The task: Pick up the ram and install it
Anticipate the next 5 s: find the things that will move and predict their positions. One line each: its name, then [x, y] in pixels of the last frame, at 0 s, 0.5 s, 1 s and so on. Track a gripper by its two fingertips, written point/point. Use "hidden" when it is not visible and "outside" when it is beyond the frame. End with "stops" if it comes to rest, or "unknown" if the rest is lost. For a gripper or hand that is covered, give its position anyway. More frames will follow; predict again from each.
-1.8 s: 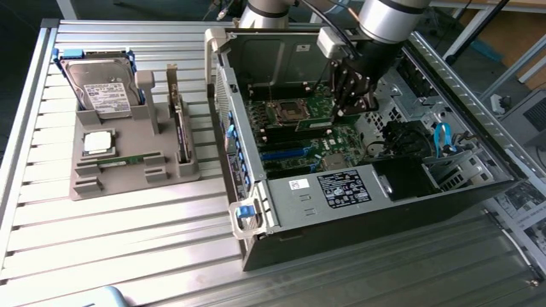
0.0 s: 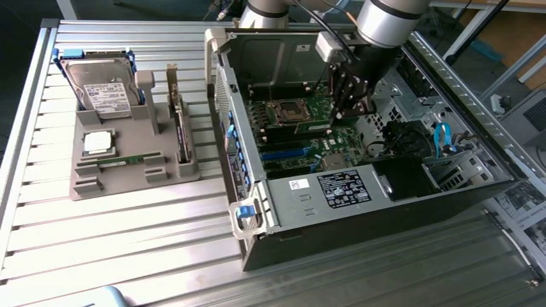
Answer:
green RAM stick: [327, 125] [326, 125] [325, 126] [322, 126] [320, 127] [318, 127] stops
gripper: [333, 121]/[333, 122] [332, 122]/[333, 123] [331, 122]/[332, 123] [329, 122]/[329, 123] [326, 122]/[327, 123] [324, 122]/[325, 123] stops

